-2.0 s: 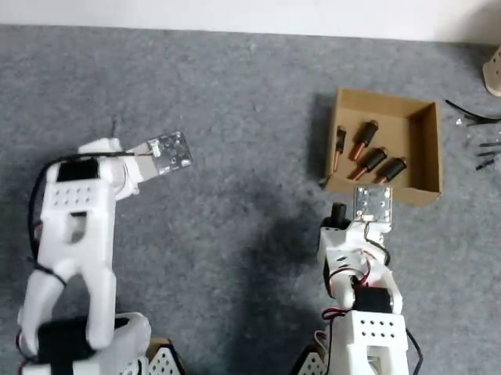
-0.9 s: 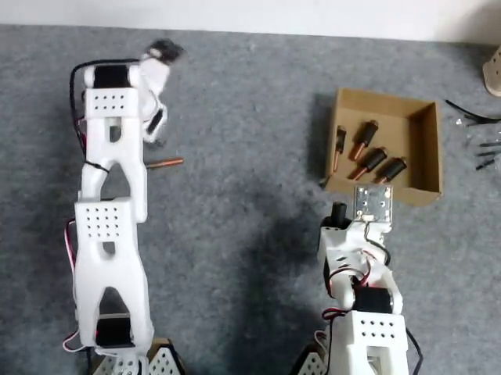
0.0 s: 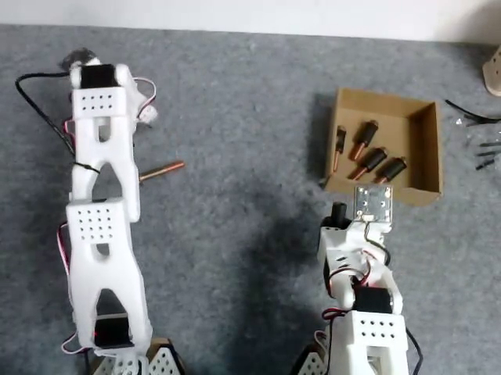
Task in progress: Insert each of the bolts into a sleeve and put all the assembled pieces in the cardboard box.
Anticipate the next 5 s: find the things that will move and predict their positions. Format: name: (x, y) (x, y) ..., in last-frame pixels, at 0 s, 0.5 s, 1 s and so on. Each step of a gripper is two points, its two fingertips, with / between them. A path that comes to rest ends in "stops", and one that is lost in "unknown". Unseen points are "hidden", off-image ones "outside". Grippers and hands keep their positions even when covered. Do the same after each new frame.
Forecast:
copper bolt: (160, 172) (160, 172) (160, 172) (160, 172) (159, 170) (157, 167) (157, 170) (165, 171) (181, 167) (165, 201) (159, 195)
black sleeve: (338, 214) (338, 214) (338, 214) (338, 214) (338, 214) (338, 214) (338, 214) (338, 214) (338, 214) (338, 214) (305, 195)
left gripper: (118, 145)/(135, 151) (132, 163)/(152, 169) (140, 170)/(160, 178) (139, 169)/(157, 178) (137, 168)/(150, 178) (136, 165)/(143, 175) (138, 163)/(143, 173) (148, 158)/(155, 165) (168, 149)/(179, 147) (156, 190)/(171, 188) (154, 186)/(169, 183)
right gripper: (330, 220)/(347, 222) (330, 220)/(347, 222) (330, 220)/(347, 222) (330, 220)/(347, 222) (330, 220)/(347, 222) (330, 220)/(347, 222) (330, 220)/(347, 222) (330, 220)/(347, 222) (330, 220)/(347, 222) (330, 220)/(347, 222) (296, 200)/(314, 198)

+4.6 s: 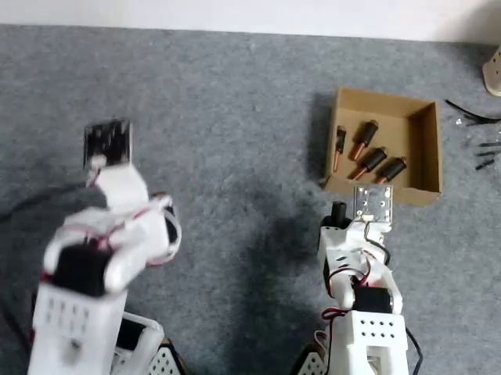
copper bolt: (160, 209) (159, 191) (186, 187) (213, 182) (225, 184) (228, 192) (234, 206) (243, 219) (256, 221) (286, 198) (318, 180)
black sleeve: (338, 214) (297, 191) (274, 200) (251, 209) (243, 214) (246, 216) (247, 218) (248, 221) (254, 217) (285, 195) (317, 177)
left gripper: (152, 201)/(168, 198) (154, 182)/(170, 179) (176, 176)/(192, 173) (199, 170)/(215, 167) (209, 173)/(226, 169) (212, 182)/(228, 178) (219, 197)/(235, 193) (220, 213)/(249, 209) (211, 221)/(259, 216) (185, 206)/(239, 193) (169, 191)/(206, 180)
right gripper: (330, 220)/(347, 222) (288, 195)/(305, 192) (266, 205)/(282, 199) (243, 214)/(258, 205) (235, 219)/(250, 209) (238, 220)/(253, 211) (240, 222)/(254, 213) (241, 223)/(255, 214) (247, 219)/(262, 211) (277, 195)/(294, 189) (309, 176)/(326, 173)

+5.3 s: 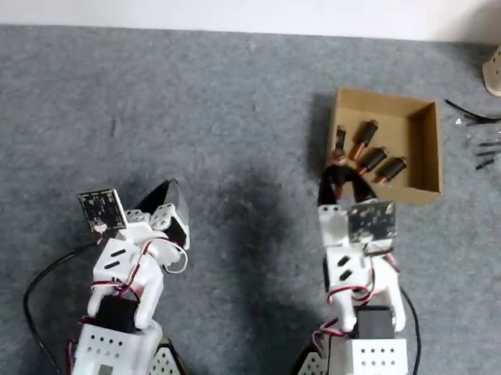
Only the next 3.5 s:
copper bolt: (338, 174) (359, 125) (357, 144) stops
black sleeve: (338, 171) (359, 120) (356, 140) (352, 139) (353, 134) stops
copper bolt in black sleeve: (364, 140) hidden hidden hidden (344, 162) stops
left gripper: (168, 181)/(175, 180) (169, 180)/(175, 180) (169, 180)/(175, 180) (169, 180)/(175, 180) (169, 184)/(176, 184) (167, 219)/(173, 220) (162, 265)/(168, 266) (162, 266)/(168, 267)
right gripper: (329, 170)/(347, 168) (351, 125)/(368, 124) (349, 143)/(368, 145) (336, 157)/(363, 158) (328, 175)/(360, 174) (325, 210)/(351, 209) (321, 253)/(336, 253) (323, 262)/(333, 262)

